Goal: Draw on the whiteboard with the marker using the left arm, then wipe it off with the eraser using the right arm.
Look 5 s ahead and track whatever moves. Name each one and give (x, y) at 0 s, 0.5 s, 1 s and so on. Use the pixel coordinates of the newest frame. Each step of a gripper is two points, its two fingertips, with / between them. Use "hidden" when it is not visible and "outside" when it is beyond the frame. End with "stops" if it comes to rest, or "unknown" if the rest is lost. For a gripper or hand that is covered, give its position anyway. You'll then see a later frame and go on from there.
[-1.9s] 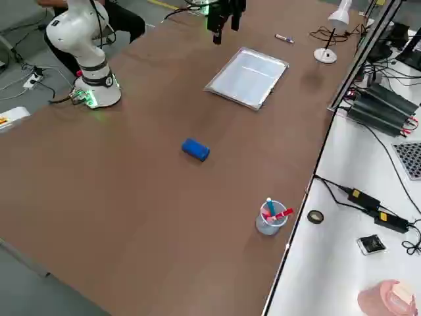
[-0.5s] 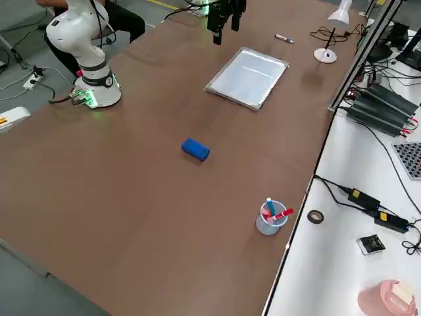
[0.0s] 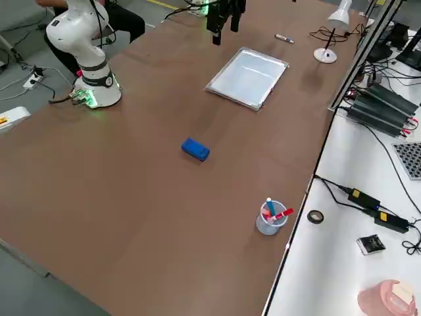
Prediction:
white marker: (284, 38) (284, 38) (284, 38) (284, 38) (284, 38) (284, 38) (285, 38) (285, 38) (282, 36) (278, 33) (273, 36)
robot's left gripper: (294, 2)/outside (286, 19)/(291, 14) (282, 26)/(287, 22) (282, 30)/(286, 27) (280, 35)/(284, 31) (280, 38)/(283, 35) (280, 39)/(282, 37) (281, 38)/(282, 37) (280, 37)/(281, 36) (277, 32)/(277, 31) (270, 33)/(269, 33)

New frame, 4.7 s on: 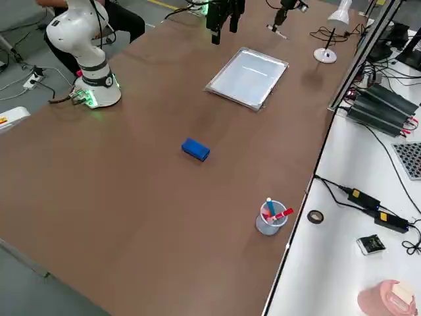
white marker: (277, 32) (271, 38) (265, 45) (261, 53) (258, 60) (250, 66) (248, 69) (246, 70) (245, 70) (248, 70) (251, 70)
robot's left gripper: (274, 31)/(273, 30) (269, 36)/(267, 35) (266, 44)/(263, 43) (263, 49)/(260, 48) (261, 55)/(258, 54) (253, 61)/(250, 60) (251, 63)/(248, 61) (248, 66)/(245, 64) (249, 66)/(246, 65) (252, 66)/(250, 65) (255, 66)/(252, 65)

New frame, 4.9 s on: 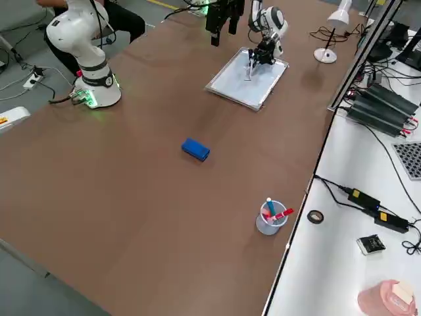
white marker: (251, 70) (250, 69) (250, 68) (251, 67) (257, 65) (265, 57) (272, 48) (279, 36) (285, 33) (290, 31) (295, 30)
robot's left gripper: (254, 66)/(251, 65) (254, 65)/(251, 64) (252, 63)/(250, 62) (254, 61)/(252, 60) (260, 62)/(257, 61) (266, 56)/(264, 55) (272, 45)/(270, 45) (276, 35)/(275, 34) (284, 29)/(284, 28) (292, 25)/(294, 23) (293, 26)/(294, 25)
robot's right gripper: (216, 45)/(231, 34) (216, 45)/(232, 34) (216, 44)/(232, 33) (216, 44)/(232, 33) (216, 46)/(231, 35) (216, 46)/(231, 35) (213, 49)/(228, 38) (205, 59)/(219, 47) (199, 95)/(213, 81) (200, 124)/(213, 109) (201, 145)/(212, 131)

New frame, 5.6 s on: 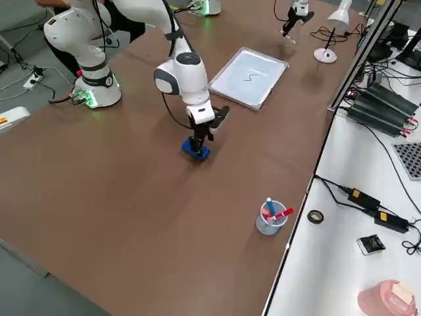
blue eraser: (195, 149) (195, 149) (195, 149) (195, 149) (195, 149) (195, 149) (195, 149) (196, 149) (196, 148) (204, 137) (222, 109)
robot's left gripper: (284, 35)/(285, 34) (282, 37)/(283, 35) (282, 36)/(283, 35) (281, 37)/(282, 36) (279, 38)/(283, 34) (279, 38)/(284, 34) (282, 38)/(287, 32) (297, 28)/(303, 20) (311, 10)/(316, 1) outside outside
robot's right gripper: (201, 155)/(211, 141) (201, 155)/(210, 141) (199, 154)/(208, 140) (195, 155)/(203, 141) (196, 155)/(204, 141) (195, 156)/(203, 142) (195, 158)/(203, 144) (197, 158)/(204, 145) (198, 157)/(203, 149) (204, 149)/(210, 140) (229, 111)/(235, 103)

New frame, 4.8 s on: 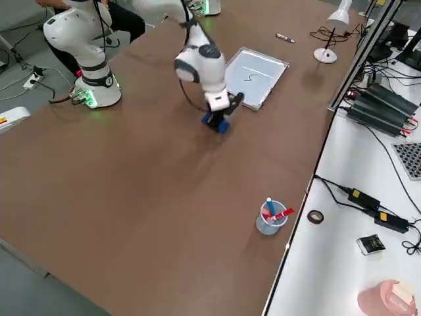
blue eraser: (216, 122) (232, 88) (245, 62) (244, 69) (244, 75) (245, 78) (245, 81) (245, 81) (248, 78) (249, 74) (250, 71)
robot's right gripper: (218, 129)/(224, 121) (241, 87)/(247, 80) (246, 66)/(252, 59) (245, 74)/(250, 68) (246, 82)/(250, 76) (247, 84)/(252, 79) (245, 87)/(250, 82) (245, 87)/(250, 82) (249, 83)/(254, 79) (251, 79)/(256, 75) (252, 75)/(257, 70)

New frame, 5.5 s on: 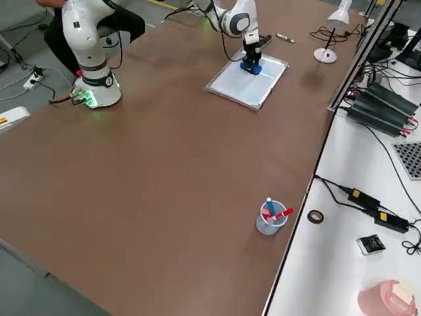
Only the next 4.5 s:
blue eraser: (251, 67) (253, 68) (254, 68) (252, 73) (247, 80) (246, 81) (248, 77) (250, 72) (250, 68) (249, 65)
robot's right gripper: (252, 73)/(257, 68) (253, 75)/(259, 71) (257, 71)/(263, 66) (250, 83)/(255, 79) (246, 88)/(251, 84) (246, 89)/(251, 85) (249, 85)/(254, 81) (250, 77)/(256, 73) (250, 73)/(256, 69) (250, 70)/(255, 66)

